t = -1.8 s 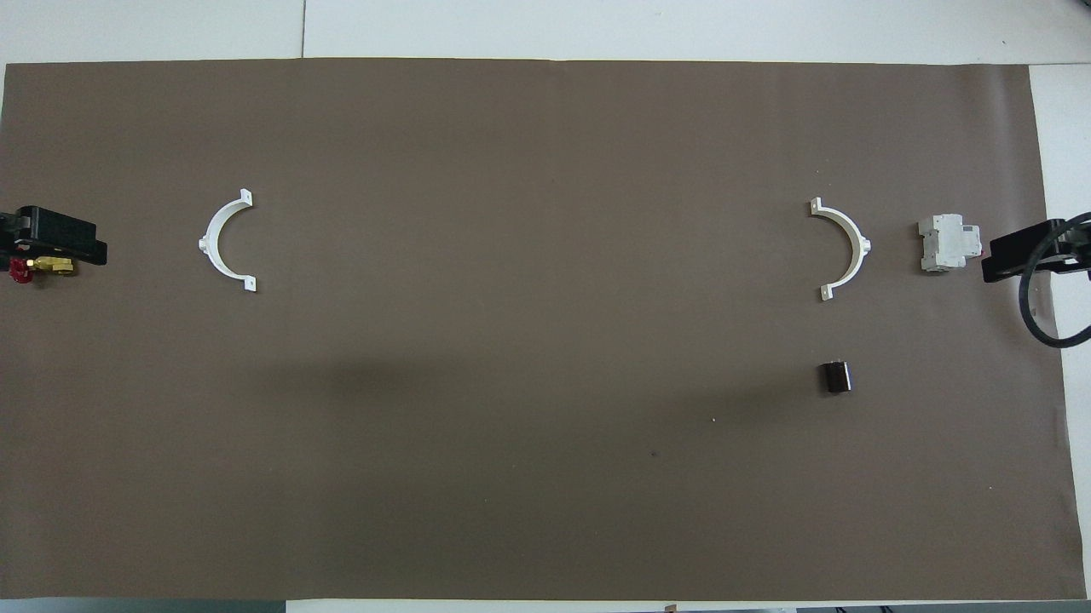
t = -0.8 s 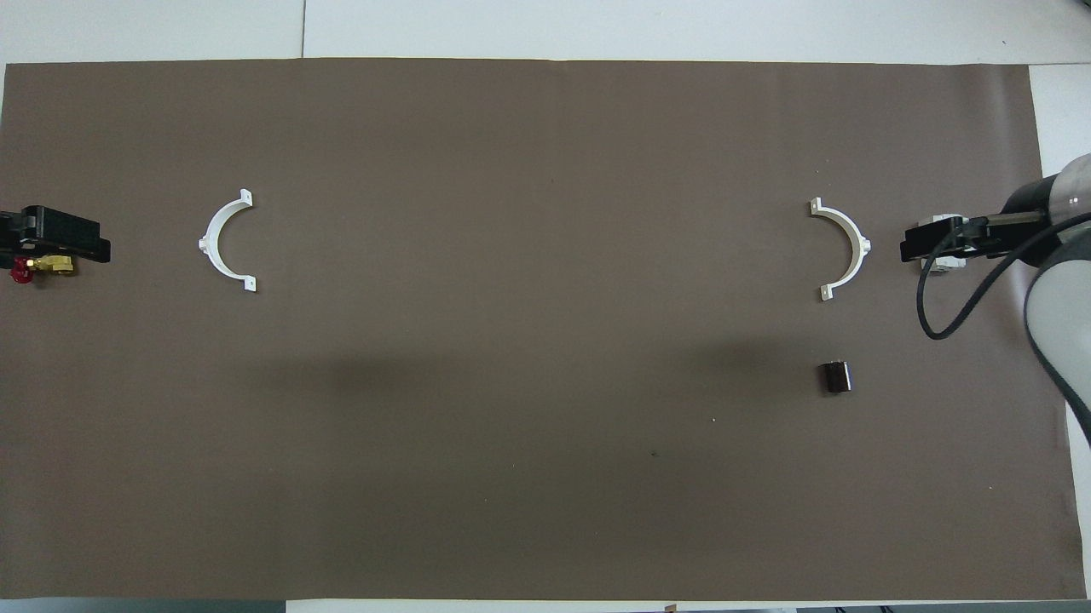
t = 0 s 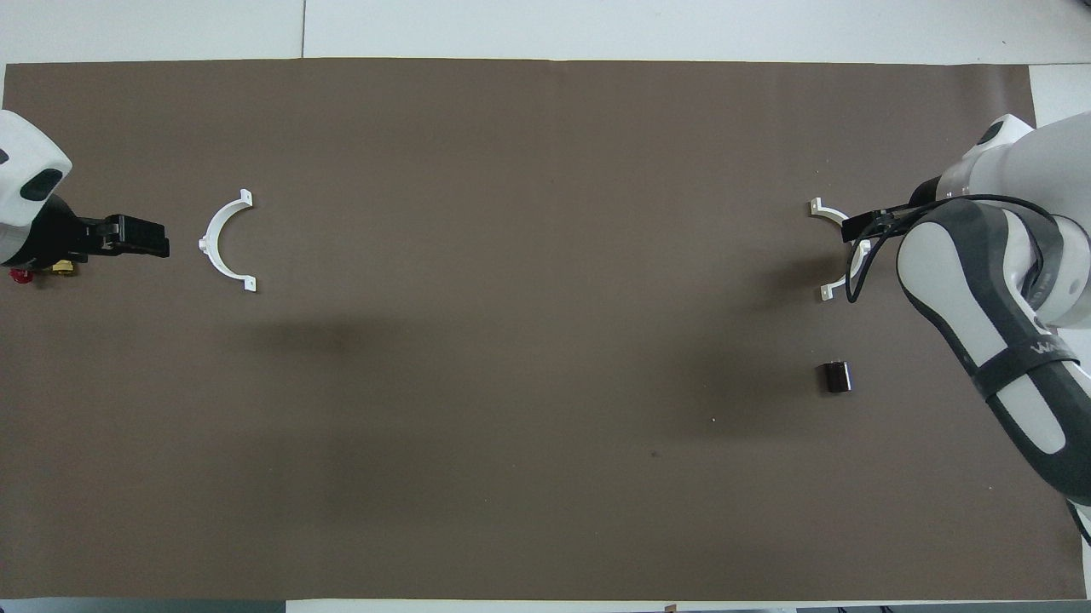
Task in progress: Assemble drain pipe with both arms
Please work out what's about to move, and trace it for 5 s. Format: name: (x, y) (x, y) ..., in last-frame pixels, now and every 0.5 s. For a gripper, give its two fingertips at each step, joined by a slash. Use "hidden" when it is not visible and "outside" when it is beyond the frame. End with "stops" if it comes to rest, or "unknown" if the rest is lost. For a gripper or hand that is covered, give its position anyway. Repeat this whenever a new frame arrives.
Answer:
white half-ring pipe clamp: (228, 240) (228, 240) (228, 240) (227, 241) (220, 236) (214, 231) (249, 229) (358, 239) (479, 254) (518, 251) (526, 262)
white half-ring pipe clamp: (840, 249) (840, 249) (838, 251) (740, 226) (626, 240) (587, 264) (590, 274) stops
robot's left gripper: (192, 238)/(122, 241) (224, 235)/(163, 237) (227, 238)/(171, 241) (213, 242)/(197, 242) (206, 235)/(192, 236) (183, 232)/(169, 233) (258, 225)/(243, 224) (389, 241)/(375, 241) (482, 256)/(469, 256) (508, 250)/(495, 251) (513, 262)/(500, 263)
robot's right gripper: (892, 238)/(838, 246) (877, 237)/(838, 245) (859, 244)/(847, 246) (796, 215)/(783, 217) (607, 246)/(594, 247) (617, 260)/(604, 261) (613, 266)/(601, 269) (633, 255)/(600, 261) (819, 221)/(743, 225) (1018, 281)/(925, 272) (1039, 287)/(944, 279)

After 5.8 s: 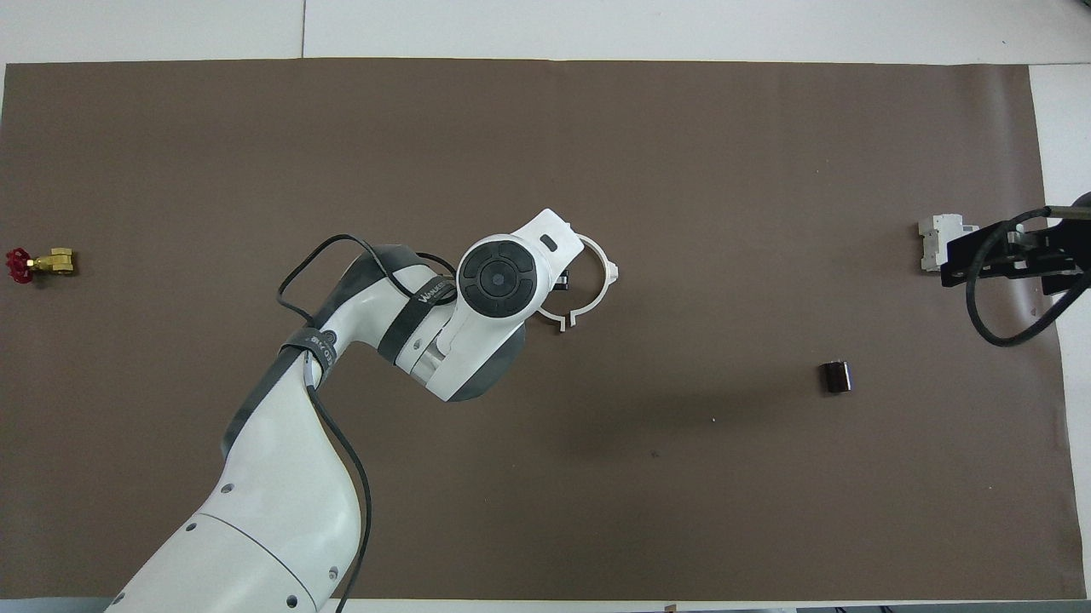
robot's left gripper: (528, 276)/(516, 276) (530, 277)/(517, 277) (531, 278)/(519, 278) (532, 277)/(519, 278) (532, 277)/(519, 278) (531, 276)/(519, 277) (534, 274)/(519, 276) (554, 269)/(497, 275) (488, 233)/(428, 244) (306, 239)/(234, 247) (177, 246)/(96, 263)

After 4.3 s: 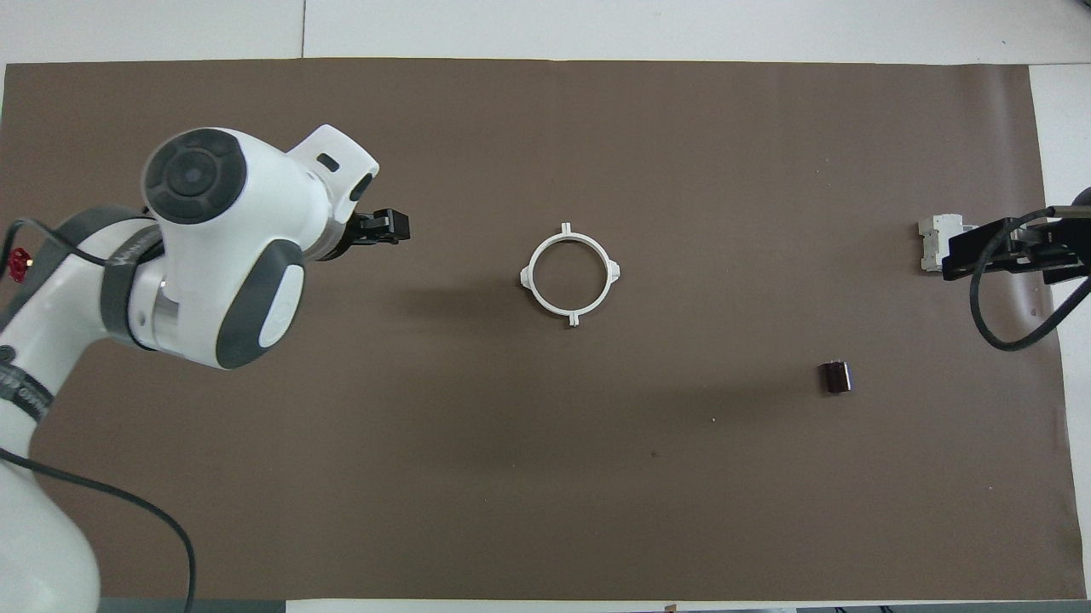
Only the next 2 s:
robot's left gripper: (385, 234)/(317, 243) (235, 249)/(157, 259) (120, 233)/(33, 254) (65, 247)/outside (84, 259)/outside

